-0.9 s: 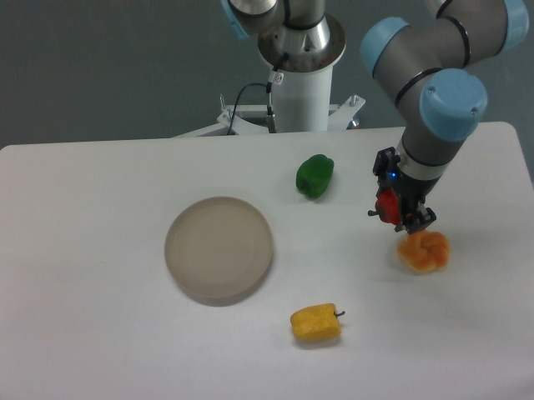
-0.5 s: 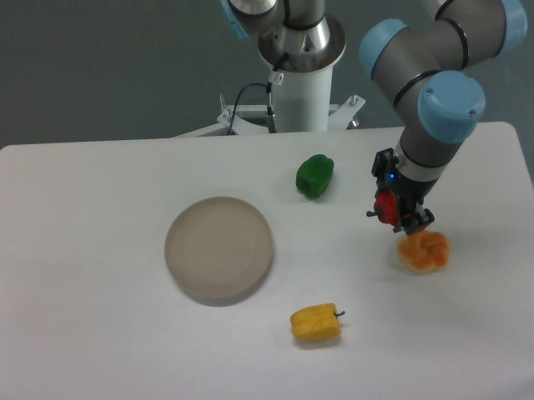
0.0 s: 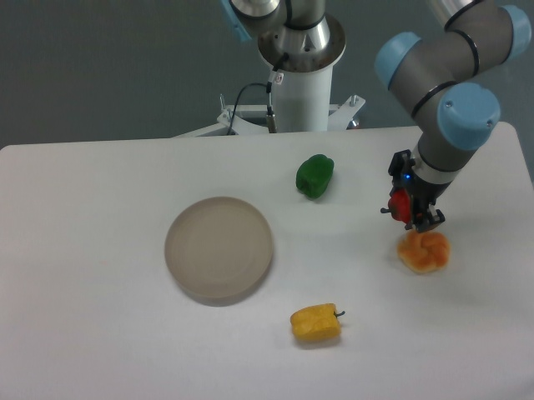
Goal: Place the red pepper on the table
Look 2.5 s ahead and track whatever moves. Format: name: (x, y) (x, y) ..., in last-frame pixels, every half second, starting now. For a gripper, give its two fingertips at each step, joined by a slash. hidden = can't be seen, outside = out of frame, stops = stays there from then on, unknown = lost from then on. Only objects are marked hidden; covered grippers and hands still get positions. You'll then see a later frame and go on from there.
red pepper: (404, 205) (404, 197) (404, 192) stops
gripper: (404, 217)/(400, 209) (400, 205)/(397, 196) (404, 201)/(400, 188) (413, 210)/(401, 173) (418, 221)/(400, 180) (377, 243)/(357, 201)

